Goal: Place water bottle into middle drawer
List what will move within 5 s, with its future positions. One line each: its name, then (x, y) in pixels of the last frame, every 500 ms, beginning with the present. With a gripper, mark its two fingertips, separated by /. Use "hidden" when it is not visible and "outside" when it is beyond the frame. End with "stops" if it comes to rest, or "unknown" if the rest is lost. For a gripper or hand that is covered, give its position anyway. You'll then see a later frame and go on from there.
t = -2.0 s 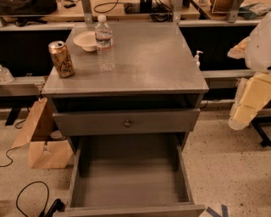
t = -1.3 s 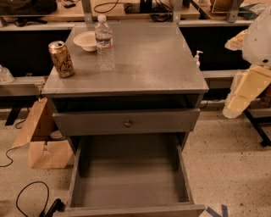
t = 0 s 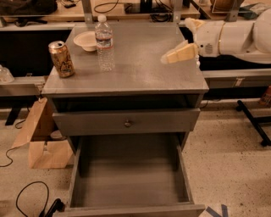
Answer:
clear plastic water bottle: (105, 45) (105, 45) (105, 45) (105, 45) (105, 45) (105, 44) (103, 43) (109, 49) (114, 54) (124, 93) (125, 101)
robot gripper: (162, 61)/(186, 21) (154, 59)/(177, 21) (135, 58)/(156, 25) (114, 57)/(132, 29) (101, 54)/(115, 33) (92, 51)/(103, 35) (92, 48)/(99, 35) (96, 55)/(105, 39) (100, 62)/(111, 44) (110, 99)/(122, 79) (112, 108)/(123, 88)

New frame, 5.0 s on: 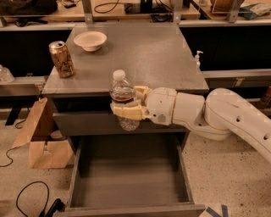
clear plastic water bottle: (125, 101) (118, 123) (111, 144) (109, 158) (108, 163) (107, 166) (108, 167) stops
robot gripper: (112, 108)/(123, 88) (107, 129)/(116, 111) (102, 150)/(110, 133) (101, 164)/(108, 148) (100, 169)/(107, 153) (100, 171)/(106, 156) (100, 172)/(107, 158) (100, 174)/(106, 157) (100, 179)/(107, 153) (100, 184)/(108, 150) (105, 189)/(114, 150)

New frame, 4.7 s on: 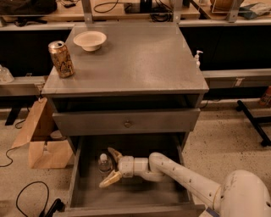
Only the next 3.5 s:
robot gripper: (100, 186)/(109, 149) (108, 191)/(117, 150) (116, 196)/(125, 152) (124, 196)/(134, 150) (135, 189)/(145, 143) (146, 182)/(156, 135) (171, 167)/(182, 117) (192, 153)/(203, 101)

